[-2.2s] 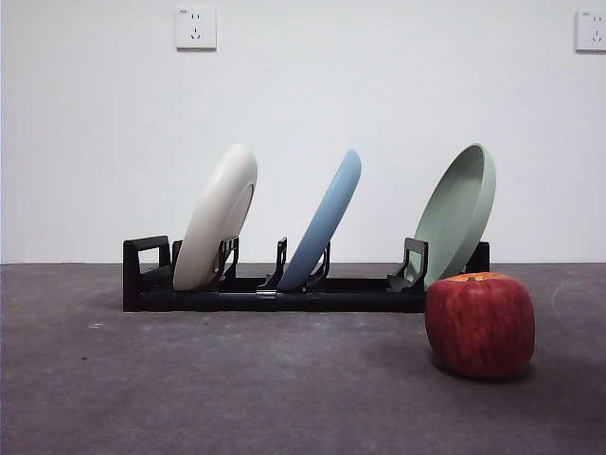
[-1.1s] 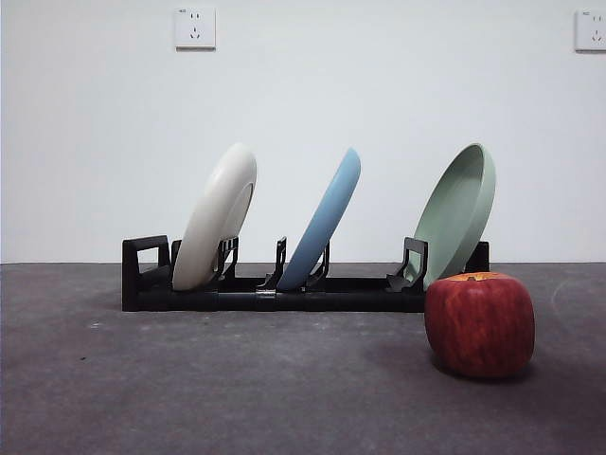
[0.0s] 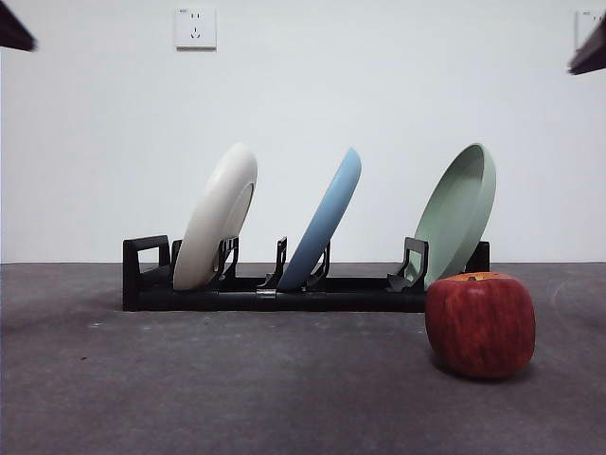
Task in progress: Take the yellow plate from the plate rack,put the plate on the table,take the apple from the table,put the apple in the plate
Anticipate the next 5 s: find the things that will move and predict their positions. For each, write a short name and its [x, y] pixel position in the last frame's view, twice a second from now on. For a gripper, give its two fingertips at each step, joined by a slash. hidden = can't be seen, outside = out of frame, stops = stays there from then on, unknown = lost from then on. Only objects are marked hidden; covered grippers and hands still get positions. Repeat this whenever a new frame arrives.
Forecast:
cream plate: [216, 217] [216, 217] [216, 217] [216, 217] [214, 216] [197, 149] [131, 24] [174, 147] [247, 332] [254, 359] [254, 359]
left gripper: [32, 49]/[36, 43] [122, 81]/[140, 65] [197, 112]/[230, 89] [219, 161]/[251, 145] [227, 160]/[249, 156] [233, 89]/[241, 92] outside outside [320, 322]/[333, 342] [311, 346]/[348, 390] outside
right gripper: [567, 66]/[571, 73] [523, 71]/[561, 101] [520, 70]/[562, 103] [520, 70]/[562, 103] [520, 70]/[562, 103] [520, 70]/[562, 103] [521, 71]/[563, 103] [521, 71]/[563, 103] [521, 70]/[563, 103] [522, 68]/[563, 102] [521, 34]/[542, 67]

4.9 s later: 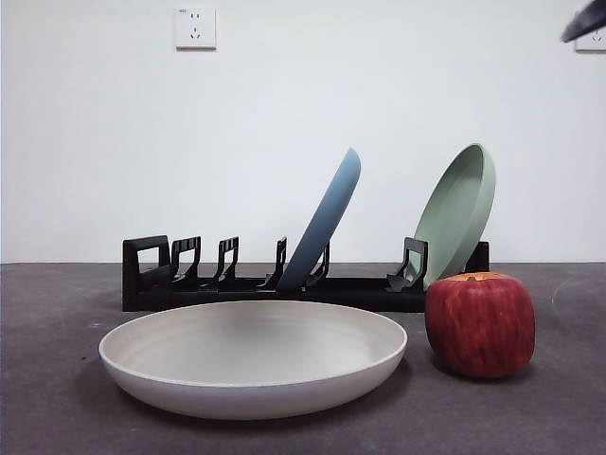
red apple: [480, 325] [480, 325] [480, 325] [481, 325] [459, 286] [351, 175] [252, 275] [263, 316] [254, 317] stops
right gripper: [554, 0]/[562, 40] [396, 165]/[467, 175] [411, 286]/[504, 272] [422, 329]/[518, 304] [418, 315]/[500, 289] [304, 194]/[392, 193] [202, 304]/[298, 290] [217, 341]/[309, 316] [204, 325]/[309, 310] [232, 138]/[330, 160] outside

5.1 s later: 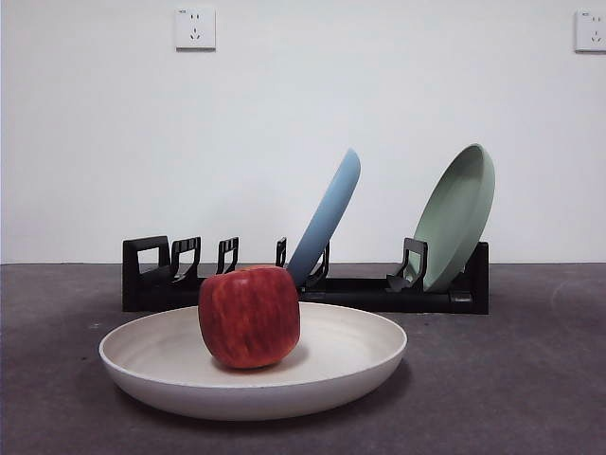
left gripper: outside [80, 53]/[87, 45] [35, 112]/[43, 102] [21, 110]/[29, 100] outside outside outside outside outside outside outside
right gripper: outside [498, 81]/[503, 88] [526, 152]/[530, 161] [526, 152]/[530, 161] [526, 152]/[530, 161] [526, 152]/[530, 161] outside outside outside outside outside

